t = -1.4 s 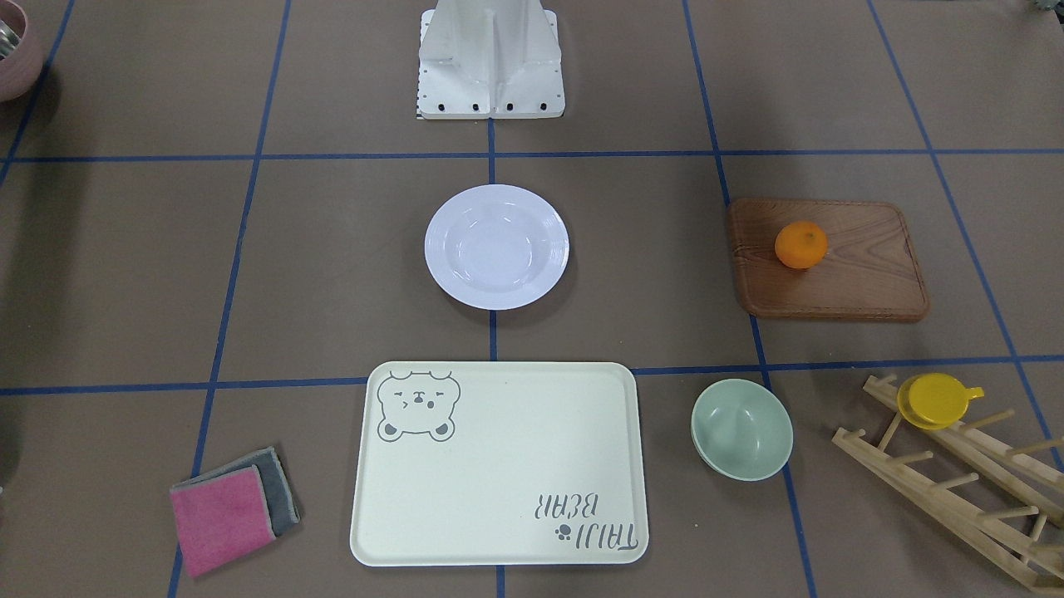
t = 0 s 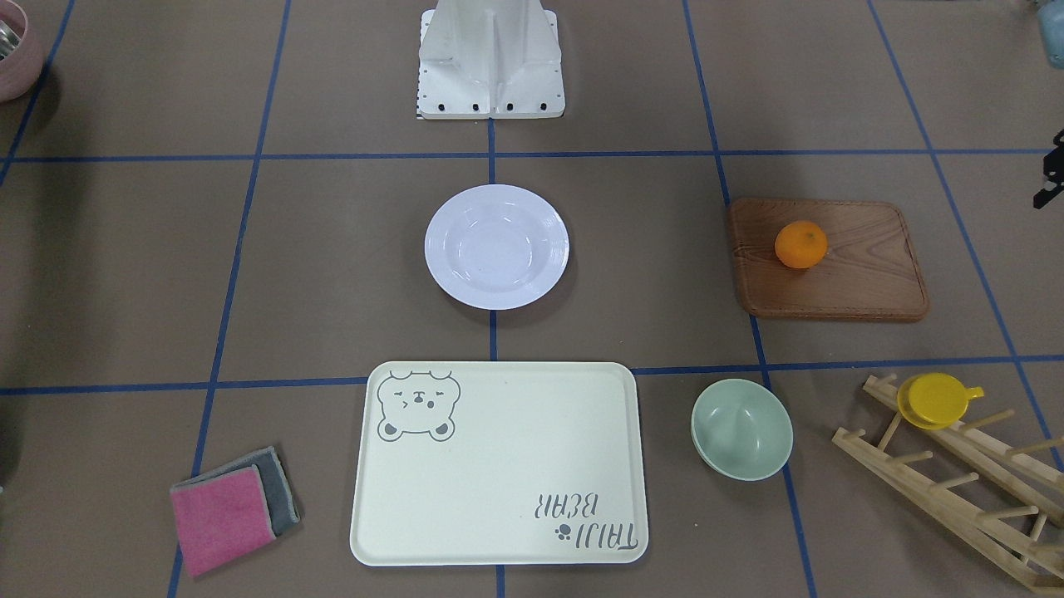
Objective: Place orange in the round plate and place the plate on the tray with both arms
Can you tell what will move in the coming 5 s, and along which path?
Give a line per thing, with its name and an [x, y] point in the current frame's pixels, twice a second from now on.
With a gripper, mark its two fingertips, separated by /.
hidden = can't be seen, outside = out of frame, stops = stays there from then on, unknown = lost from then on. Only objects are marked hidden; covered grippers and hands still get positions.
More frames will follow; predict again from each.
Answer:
orange: [800, 244] [800, 244] [800, 244] [799, 244] [798, 245] [797, 246] [764, 242] [673, 240] [558, 245] [499, 246] [489, 246]
robot's left gripper: outside/[1042, 205] [987, 262]/[923, 237] [871, 263]/[815, 248] [845, 254]/[791, 241] [830, 249]/[778, 238] [825, 249]/[774, 239] [795, 241]/[754, 230] [699, 236]/[653, 230] [566, 250]/[520, 248] [521, 245]/[477, 243] [514, 245]/[467, 241]

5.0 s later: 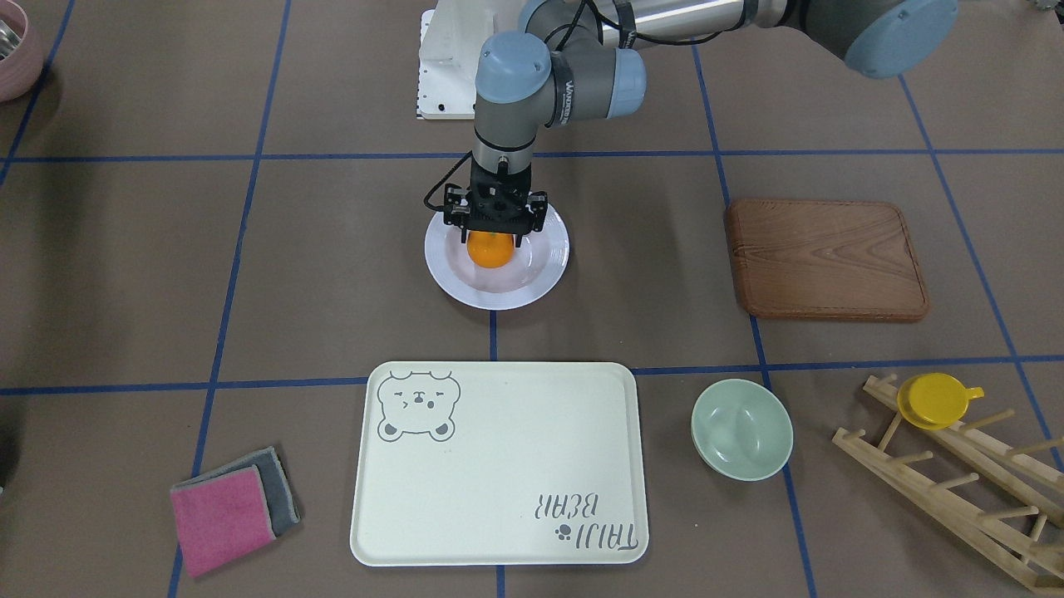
orange: [489, 246] [489, 246] [489, 246] [489, 246] [489, 246] [489, 246] [489, 246] [489, 246] [496, 248] [504, 251] [504, 271]
white round plate: [495, 246] [495, 246] [495, 246] [495, 246] [495, 246] [495, 246] [495, 246] [495, 246] [501, 249] [508, 253] [513, 260]
robot's left gripper: [514, 245]/[467, 241] [612, 225]/[550, 212] [853, 229]/[782, 207] outside/[993, 204] outside outside stops
robot's right gripper: outside outside [85, 227]/[18, 242] [235, 204]/[181, 216] [329, 158]/[281, 167] [401, 145]/[363, 149] [452, 173]/[421, 171] [460, 207]/[431, 201] [462, 240]/[437, 232] [468, 252]/[445, 243] [468, 250]/[459, 247]

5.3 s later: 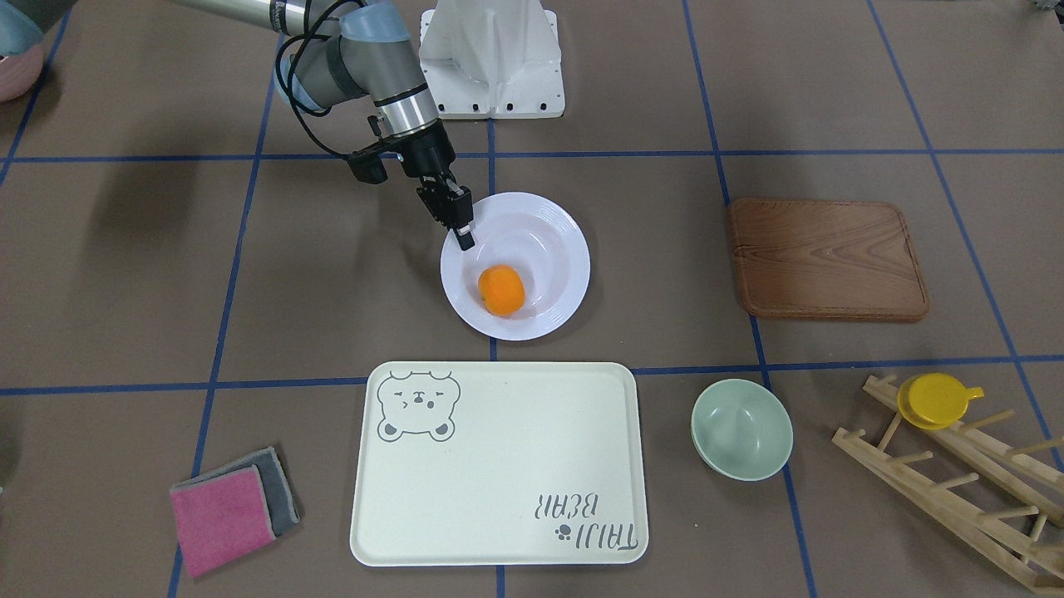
orange: [500, 289] [514, 302] [514, 358] [512, 421] [510, 483] [505, 475] [510, 468] [519, 465] stops
white round plate: [515, 266] [513, 274] [511, 329] [509, 391] [507, 453] stops
robot's right gripper: [469, 249]/[464, 247] [461, 255]/[459, 254] [448, 274]/[447, 274] [461, 367]/[460, 367] [459, 418]/[457, 417] [471, 396]/[450, 390] [433, 373]/[379, 370] [315, 344]/[246, 347] [108, 318]/[26, 336] outside outside

